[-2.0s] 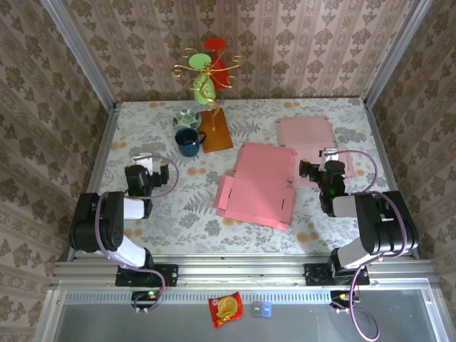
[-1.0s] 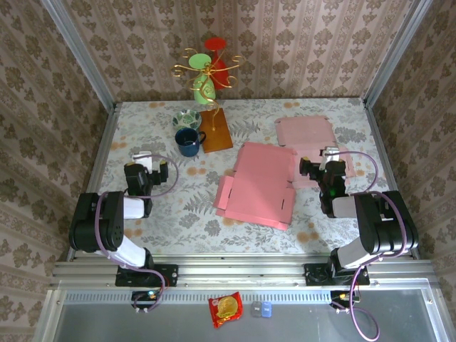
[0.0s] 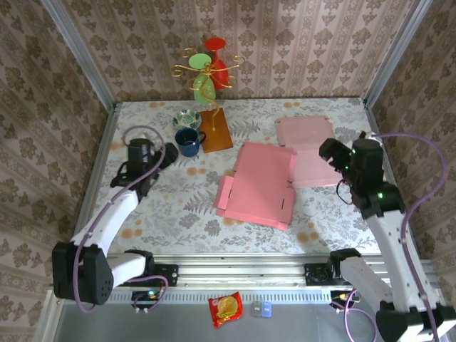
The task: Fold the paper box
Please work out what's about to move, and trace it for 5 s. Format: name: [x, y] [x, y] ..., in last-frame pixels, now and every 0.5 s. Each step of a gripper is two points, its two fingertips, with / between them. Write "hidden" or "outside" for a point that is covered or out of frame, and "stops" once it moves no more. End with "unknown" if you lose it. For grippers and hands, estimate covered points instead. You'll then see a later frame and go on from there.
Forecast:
pink paper box with white interior: [259, 185] [259, 185] [259, 185] [259, 185] [259, 185] [259, 185] [261, 183] [264, 176] [264, 170] [262, 168] [262, 160]
robot's left gripper: [157, 159]/[172, 148] [203, 217]/[212, 206] [220, 208]/[225, 197] [220, 209]/[224, 199] [218, 210]/[222, 200] [220, 209]/[223, 200] [221, 203]/[222, 201] [224, 194]/[224, 194] [226, 187]/[226, 187] [225, 187]/[225, 186] [224, 189]/[226, 183]
robot's right gripper: [328, 144]/[348, 158] [294, 200]/[306, 212] [288, 198]/[298, 210] [287, 200]/[296, 212] [287, 200]/[296, 212] [287, 199]/[295, 211] [288, 201]/[295, 213] [274, 209]/[280, 223] [262, 200]/[266, 214] [260, 192]/[261, 198] [263, 183]/[263, 184]

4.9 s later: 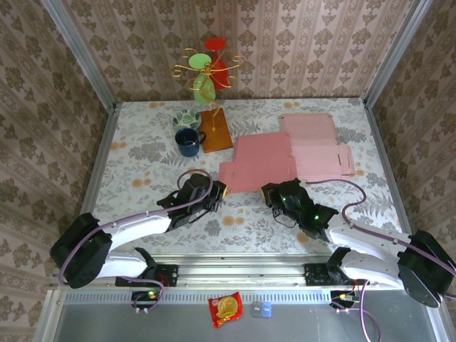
pink paper box with white interior: [261, 163] [266, 145] [267, 168] [265, 177] [263, 184] [257, 186] [253, 187] [251, 187] stops
robot's left gripper: [226, 187]/[226, 186] [205, 176]/[212, 162] [189, 157]/[202, 155] [212, 171]/[225, 182] [223, 165]/[225, 167] [218, 174]/[218, 175] [215, 175]/[216, 176] [215, 176]/[215, 177] [191, 164]/[205, 166] [207, 162]/[217, 156] [215, 165]/[224, 159]
robot's right gripper: [263, 187]/[263, 188] [268, 149]/[268, 149] [271, 144]/[272, 145] [270, 150]/[270, 151] [266, 155]/[266, 156] [259, 144]/[261, 159] [253, 146]/[255, 157] [252, 149]/[252, 150] [249, 150]/[249, 151] stops

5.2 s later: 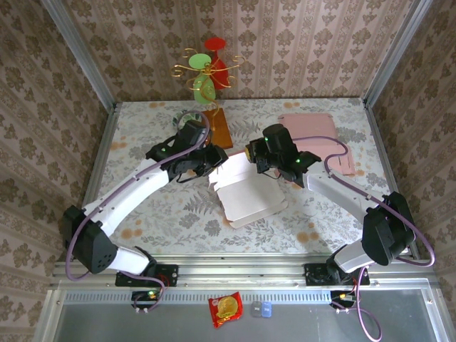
robot's left gripper: [219, 163]/[225, 159] [174, 167]/[182, 161] [175, 196]/[179, 195] [191, 192]/[196, 193] [203, 198]/[207, 200] [207, 199]/[210, 201] [209, 197]/[212, 198] [207, 193]/[209, 194] [203, 190]/[208, 192] [203, 185]/[206, 186] [186, 177]/[195, 180]
robot's right gripper: [247, 150]/[247, 150] [233, 154]/[233, 155] [229, 159]/[230, 159] [231, 162]/[231, 163] [231, 162]/[231, 163] [231, 162]/[231, 163] [231, 161]/[231, 162] [230, 160]/[230, 160] [231, 160]/[231, 161] [231, 161]/[231, 162] [236, 158]/[236, 159]

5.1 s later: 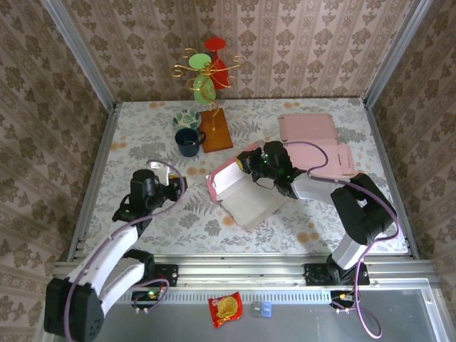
robot's left gripper: [179, 177]/[187, 179] [201, 185]/[207, 188] [210, 185]/[215, 188] [215, 187]/[218, 189] [214, 185]/[219, 187] [215, 184]/[221, 188] [205, 183]/[214, 188] [198, 187]/[205, 190] [202, 189]/[208, 192] [208, 189]/[212, 192] [210, 187]/[215, 191]

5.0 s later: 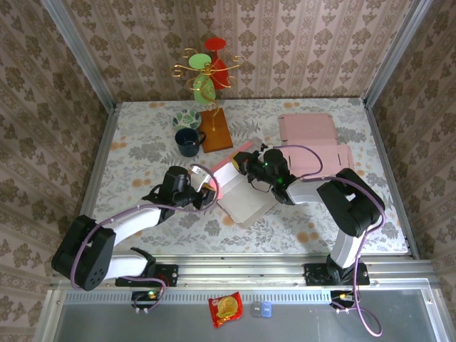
pink paper box with white interior: [245, 184] [243, 185] [243, 184] [243, 184] [243, 183] [243, 183] [243, 182] [243, 181] [243, 180] [242, 176] [242, 171]
robot's left gripper: [210, 187]/[215, 191] [209, 186]/[214, 189] [209, 183]/[214, 186] [210, 180]/[214, 182] [211, 179]/[212, 180] [212, 178]/[212, 178] [211, 177]/[213, 178] [212, 174]/[212, 175] [210, 168]/[210, 169] [205, 155]/[206, 155] [214, 161]/[214, 161]
robot's right gripper: [231, 157]/[231, 157] [231, 159]/[231, 159] [232, 158]/[232, 159] [233, 157]/[233, 158] [234, 157]/[234, 157] [235, 156]/[235, 156] [234, 155]/[234, 156] [235, 155]/[235, 155] [237, 143]/[240, 155] [280, 113]/[286, 122] [276, 139]/[282, 141]

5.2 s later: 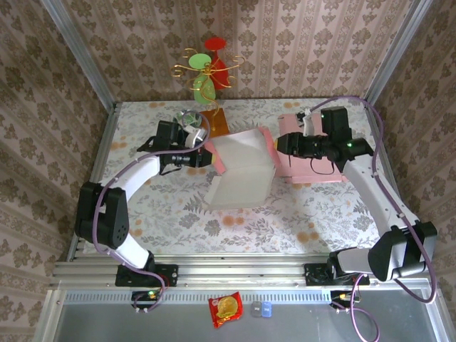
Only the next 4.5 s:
pink paper box with white interior: [242, 169] [242, 169] [242, 170] [242, 168] [243, 167] [245, 166] [252, 164] [255, 163] stops
robot's left gripper: [215, 159]/[215, 159] [215, 161]/[215, 161] [216, 162]/[216, 162] [216, 162]/[216, 162] [216, 162]/[216, 162] [216, 162]/[216, 162] [221, 164]/[222, 164] [225, 161]/[226, 161] stops
robot's right gripper: [275, 145]/[281, 146] [272, 148]/[277, 148] [273, 146]/[280, 146] [268, 143]/[276, 142] [262, 144]/[270, 142] [263, 141]/[269, 139] [275, 139]/[275, 139] [281, 135]/[282, 135] [278, 135]/[279, 135] [280, 136]/[287, 134]

